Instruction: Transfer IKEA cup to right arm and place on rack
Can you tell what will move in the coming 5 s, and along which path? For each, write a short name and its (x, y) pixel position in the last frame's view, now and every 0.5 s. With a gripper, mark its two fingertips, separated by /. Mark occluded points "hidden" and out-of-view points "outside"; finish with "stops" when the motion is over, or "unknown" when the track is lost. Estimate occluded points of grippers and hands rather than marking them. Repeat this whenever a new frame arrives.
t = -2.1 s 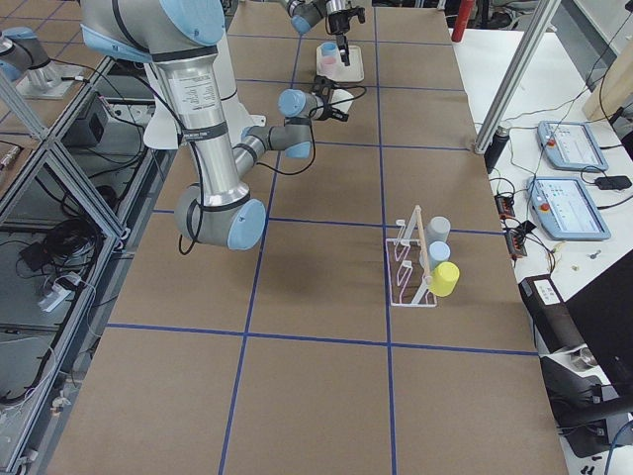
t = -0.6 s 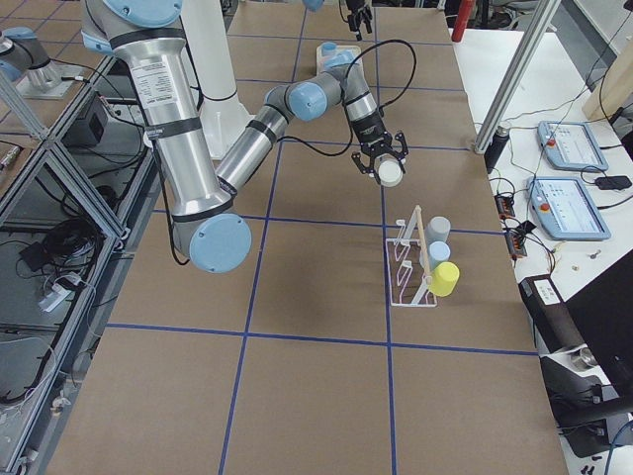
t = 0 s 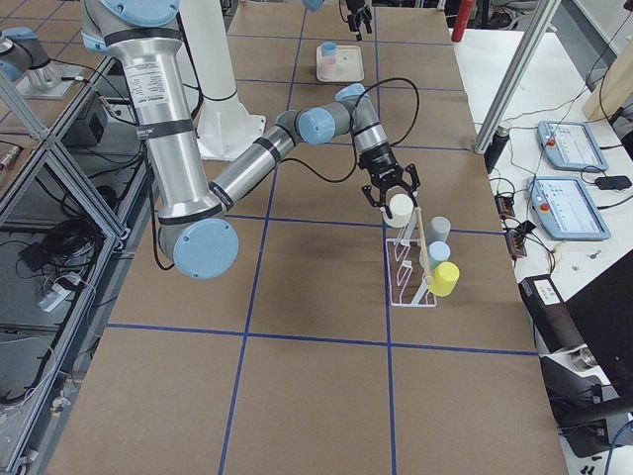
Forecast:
white cup: (399, 211) (407, 225) (411, 232) (409, 234) (406, 235) (406, 240) (406, 246) (405, 251) (400, 252) stops
robot's left gripper: (370, 36)/(360, 43) (370, 36)/(360, 43) (370, 36)/(360, 43) (370, 36)/(360, 43) (370, 36)/(360, 43) (370, 37)/(360, 43) (370, 37)/(360, 43) (370, 37)/(360, 43) (371, 37)/(362, 44) (372, 34)/(364, 44) (358, 31)/(349, 40)
robot's right gripper: (393, 218)/(415, 208) (401, 233)/(423, 222) (405, 240)/(427, 230) (403, 241)/(426, 231) (399, 243)/(421, 232) (397, 246)/(419, 236) (395, 248)/(416, 238) (391, 246)/(420, 233) (396, 226)/(424, 212) (380, 197)/(407, 191) (362, 160)/(382, 170)

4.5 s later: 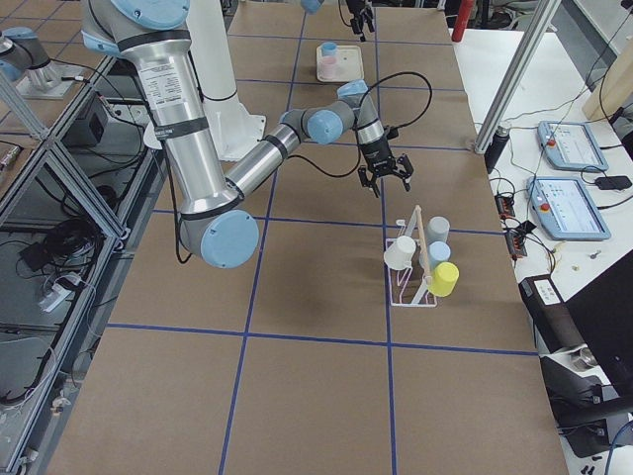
light blue cup: (328, 52) (328, 52) (328, 52) (329, 52) (330, 50) (338, 38) (340, 34) (341, 31) (338, 42) (330, 67) (327, 79)
robot's left gripper: (372, 35)/(364, 44) (358, 31)/(350, 40) (345, 38)/(337, 47) (341, 45)/(332, 53) (337, 50)/(336, 51) (342, 35)/(342, 35) (352, 26)/(352, 26) (353, 23)/(352, 23) (342, 42)/(342, 42) (333, 69)/(333, 69) (331, 80)/(331, 80)
robot's right gripper: (381, 198)/(408, 191) (362, 161)/(383, 171) (354, 150)/(372, 163) (354, 151)/(372, 164) (354, 151)/(372, 165) (351, 150)/(369, 163) (345, 142)/(364, 154) (340, 132)/(359, 144) (327, 119)/(345, 129) (319, 107)/(337, 118) (317, 103)/(336, 114)

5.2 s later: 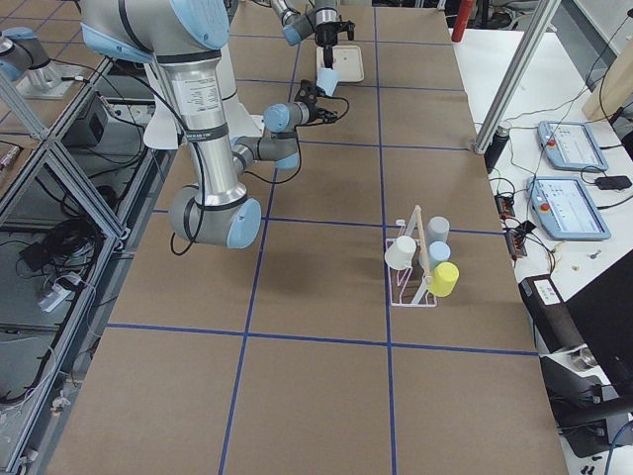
light blue cup: (327, 82) (327, 86) (327, 90) (327, 92) (328, 94) (329, 96) (335, 104) (341, 113) (351, 127) (365, 149) (380, 171)
robot's left gripper: (330, 83)/(330, 82) (330, 88)/(330, 88) (330, 90)/(330, 90) (330, 93)/(330, 92) (331, 95)/(331, 95) (331, 95)/(331, 95) (336, 92)/(334, 87) (353, 73)/(348, 71) (369, 44)/(362, 49) (375, 27)/(366, 36) (376, 26)/(366, 35)
robot's right gripper: (317, 103)/(336, 114) (317, 103)/(336, 112) (319, 101)/(338, 108) (319, 100)/(338, 107) (319, 100)/(337, 106) (322, 101)/(336, 106) (323, 104)/(337, 109) (333, 120)/(346, 123) (341, 133)/(355, 134) (358, 156)/(373, 153) (369, 181)/(388, 173)

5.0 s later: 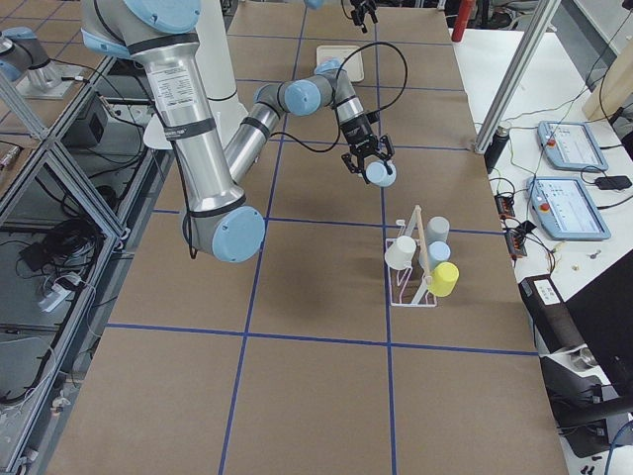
light blue cup: (381, 173) (386, 186) (392, 198) (397, 211) (399, 216) (400, 220) (400, 221) (399, 224) (399, 228) stops
robot's left gripper: (376, 26)/(366, 35) (375, 26)/(366, 35) (375, 26)/(366, 36) (375, 26)/(366, 35) (375, 26)/(366, 35) (375, 26)/(366, 35) (375, 26)/(366, 35) (375, 26)/(366, 35) (375, 28)/(366, 37) (369, 36)/(360, 43) (357, 41)/(348, 48)
robot's right gripper: (370, 183)/(390, 175) (383, 198)/(405, 188) (385, 210)/(407, 201) (390, 219)/(412, 210) (391, 222)/(412, 213) (393, 227)/(414, 219) (392, 228)/(413, 218) (385, 226)/(413, 213) (387, 215)/(414, 202) (375, 183)/(400, 177) (362, 155)/(382, 162)

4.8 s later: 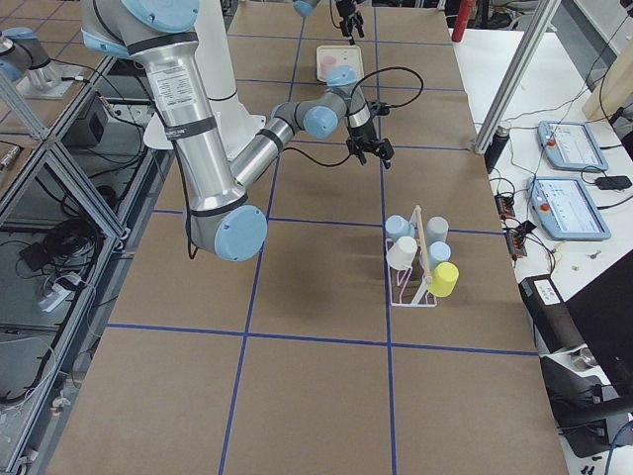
pink cup: (328, 67) (328, 67) (328, 67) (329, 66) (330, 65) (331, 62) (331, 65) (330, 70) (328, 75) (327, 80) (326, 86)
robot's left gripper: (363, 40)/(354, 47) (352, 44)/(343, 51) (340, 55)/(332, 61) (337, 60)/(333, 63) (335, 61)/(335, 61) (336, 56)/(336, 57) (336, 59)/(336, 59) (337, 61)/(337, 61) (337, 69)/(337, 69) (331, 79)/(331, 79) (330, 84)/(330, 84)
robot's right gripper: (366, 166)/(388, 168) (361, 153)/(381, 161) (362, 154)/(381, 163) (362, 154)/(381, 163) (361, 154)/(380, 163) (359, 155)/(378, 164) (350, 144)/(369, 154) (335, 131)/(354, 142) (319, 117)/(337, 125) (312, 104)/(331, 111) (312, 101)/(331, 108)

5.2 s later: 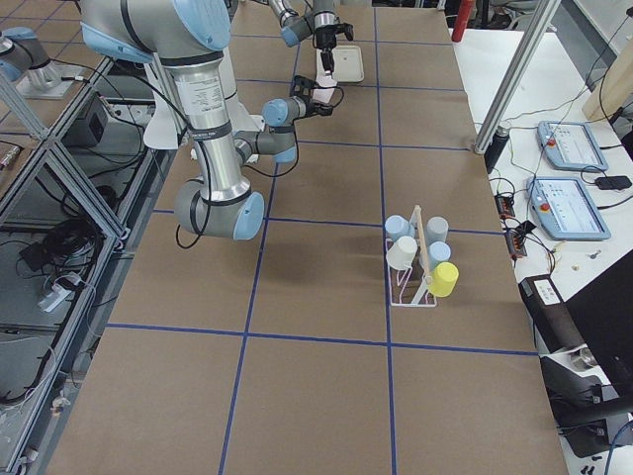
pink cup: (325, 88) (325, 90) (325, 92) (326, 92) (326, 93) (335, 103) (350, 121) (366, 140) (379, 170) (383, 206) (383, 227)
robot's left gripper: (330, 85)/(330, 85) (331, 89)/(331, 88) (331, 89)/(331, 89) (331, 89)/(331, 89) (332, 88)/(329, 86) (340, 81)/(334, 77) (357, 61)/(348, 64) (363, 47)/(353, 53) stops
robot's right gripper: (312, 100)/(331, 107) (311, 99)/(330, 107) (312, 100)/(330, 107) (315, 98)/(330, 104) (317, 98)/(330, 103) (323, 105)/(336, 110) (335, 125)/(349, 128) (356, 151)/(372, 149) (372, 179)/(392, 170) (371, 215)/(395, 205) (382, 246)/(405, 236)

